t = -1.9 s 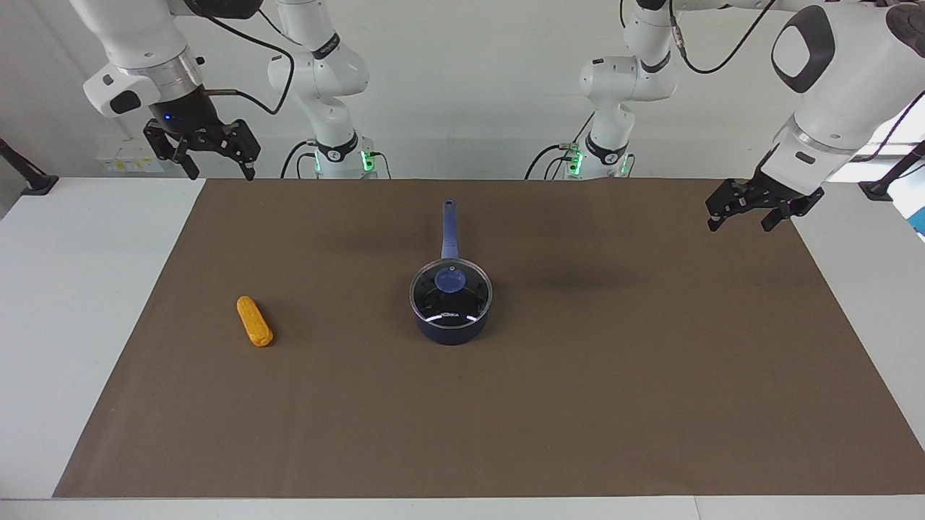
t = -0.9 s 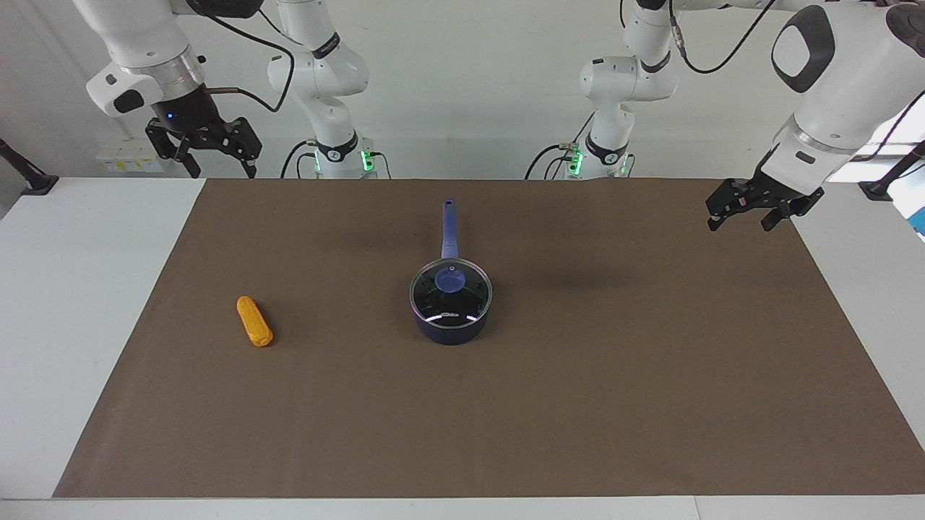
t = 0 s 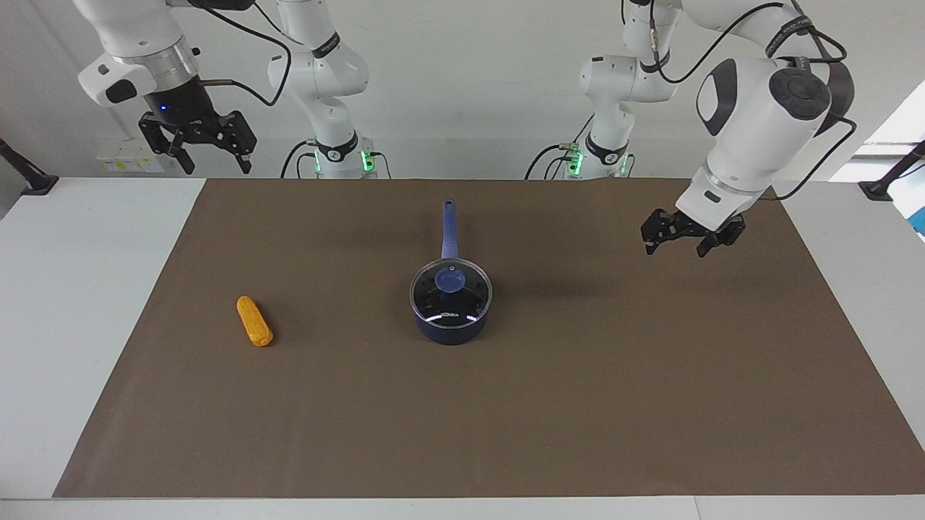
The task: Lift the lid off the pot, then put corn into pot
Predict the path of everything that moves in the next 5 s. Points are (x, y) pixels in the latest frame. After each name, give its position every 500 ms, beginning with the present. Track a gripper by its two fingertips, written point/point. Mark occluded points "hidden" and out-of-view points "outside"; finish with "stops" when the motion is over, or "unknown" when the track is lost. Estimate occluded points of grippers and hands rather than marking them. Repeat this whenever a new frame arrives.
yellow corn cob: (254, 321) (254, 321) (254, 321) (254, 321) (254, 321) (254, 321) (254, 321) (253, 324) (240, 298) (252, 267) (332, 256)
glass lid with blue knob: (451, 292) (451, 292) (451, 292) (451, 292) (451, 292) (451, 292) (451, 292) (455, 294) (501, 306) (567, 323) (621, 326)
robot's left gripper: (652, 251)/(699, 253) (586, 272)/(631, 272) (532, 283)/(574, 279) (489, 273)/(531, 266) (447, 273)/(488, 264) (432, 288)/(472, 276) (436, 288)/(465, 280) (443, 290)/(468, 282) (486, 298)/(507, 293) (556, 316)/(577, 315) (615, 326)/(635, 328)
robot's right gripper: (191, 170)/(245, 170) (185, 205)/(237, 195) (193, 274)/(237, 252) (212, 319)/(250, 293) (225, 333)/(261, 307) (231, 333)/(263, 309) (240, 336)/(266, 315) (246, 334)/(260, 323) (232, 309)/(249, 299) (243, 268)/(263, 261) (323, 258)/(342, 255)

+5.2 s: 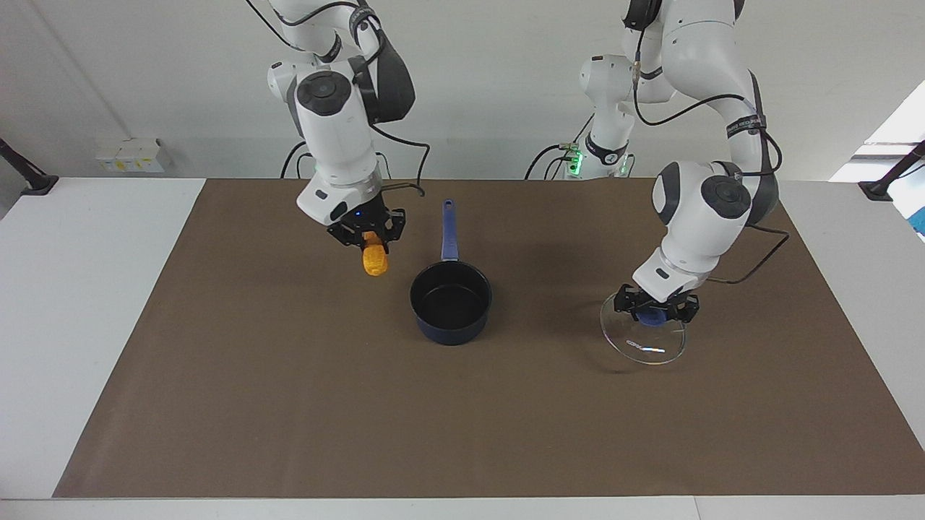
yellow corn cob: (373, 253) (422, 268) (442, 286) (449, 298) (449, 300) (449, 304) (449, 308) (454, 310) (452, 307) stops
glass lid with blue knob: (643, 326) (679, 309) stops
robot's left gripper: (633, 322)/(653, 325) (671, 303)/(690, 306) (669, 296)/(692, 300) (675, 298)/(716, 303) (681, 295)/(725, 297) (695, 266)/(742, 269) (702, 235)/(750, 237) (709, 219)/(758, 221) stops
robot's right gripper: (365, 253)/(383, 251) (416, 268)/(434, 267) (442, 291)/(460, 290) (441, 298)/(457, 297) (440, 302)/(456, 300) (438, 306)/(454, 304) (441, 311)/(457, 308) (431, 311)/(465, 305) (362, 280)/(409, 278) (290, 226)/(340, 227) (226, 211)/(275, 212)

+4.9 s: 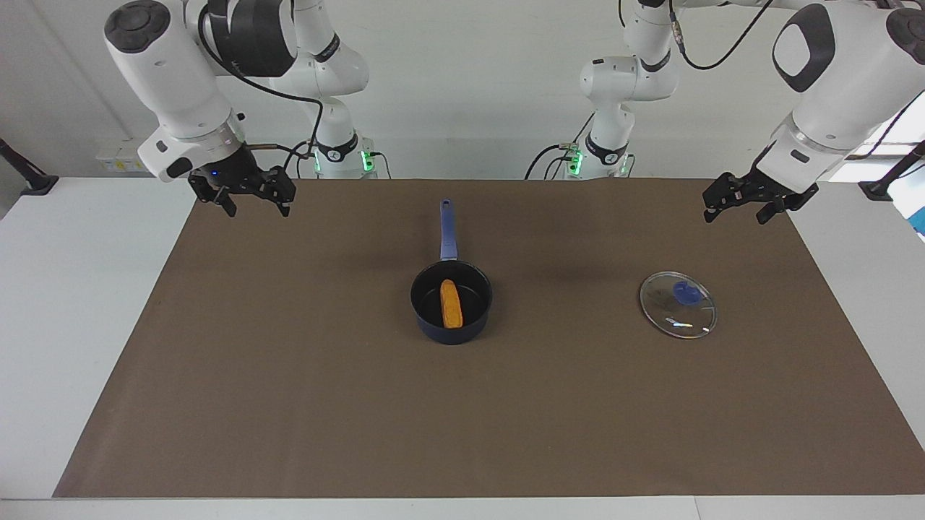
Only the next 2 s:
robot's right gripper: (234, 212)/(284, 213) (209, 195)/(261, 196) (200, 149)/(254, 149) stops

